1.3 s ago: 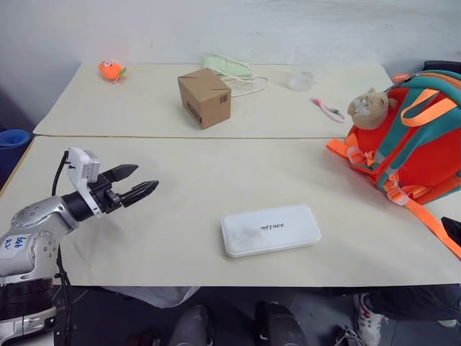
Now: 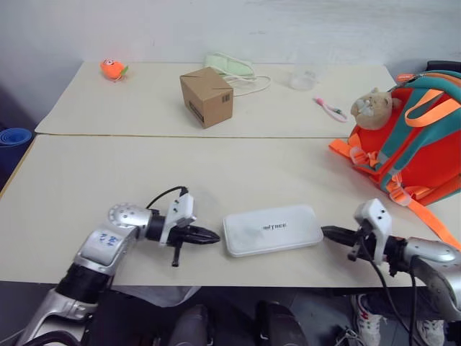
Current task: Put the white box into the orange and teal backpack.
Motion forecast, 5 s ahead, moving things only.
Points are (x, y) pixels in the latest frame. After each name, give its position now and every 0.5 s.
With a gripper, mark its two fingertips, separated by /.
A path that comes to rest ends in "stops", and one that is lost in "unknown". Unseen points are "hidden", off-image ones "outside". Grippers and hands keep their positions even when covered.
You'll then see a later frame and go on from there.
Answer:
white plastic box: (272, 230) (267, 226) (263, 222) (259, 218) (241, 196) (222, 156) (211, 97) (245, 121) (273, 153) hidden hidden
orange and teal backpack: (413, 138) (415, 140) (416, 141) (415, 140) (413, 136) (409, 136) (385, 157) (369, 175) (369, 180) (363, 176) (363, 174)
beige plush zipper charm: (371, 110) (373, 111) (376, 112) (375, 111) (371, 109) (363, 108) (318, 135) (304, 176) (303, 189) (297, 183) (293, 178)
left gripper: (220, 237)/(220, 240) (230, 227)/(229, 230) (239, 221)/(236, 225) (241, 213)/(237, 218) (221, 191)/(218, 196) (200, 155)/(198, 162) (187, 102)/(184, 112) (212, 125)/(208, 133) (250, 156)/(245, 145) (255, 175)/(253, 148) (244, 184)/(246, 151)
right gripper: (321, 230)/(322, 228) (315, 228)/(315, 225) (309, 224)/(310, 221) (331, 216)/(336, 213) (344, 173)/(363, 166) (346, 144)/(369, 136) (327, 189)/(341, 176) (337, 212)/(345, 198) (345, 221)/(351, 206) (337, 215)/(343, 201) (332, 212)/(339, 199)

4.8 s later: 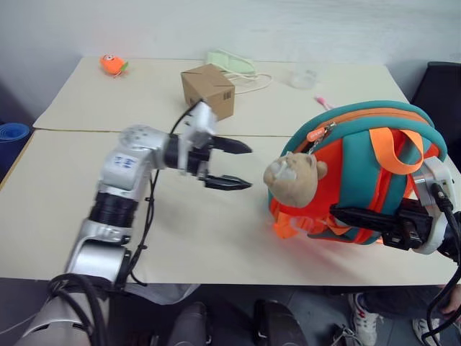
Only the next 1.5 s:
orange and teal backpack: (359, 172) (365, 176) (369, 180) (372, 180)
beige plush zipper charm: (293, 179) (287, 185) (278, 197) (277, 195)
left gripper: (252, 185)/(253, 151) (255, 191)/(257, 165) (275, 203)/(274, 189) (286, 202)/(285, 193)
right gripper: (330, 210)/(337, 197) (338, 213)/(345, 200) (348, 215)/(355, 202) (352, 214)/(359, 202)

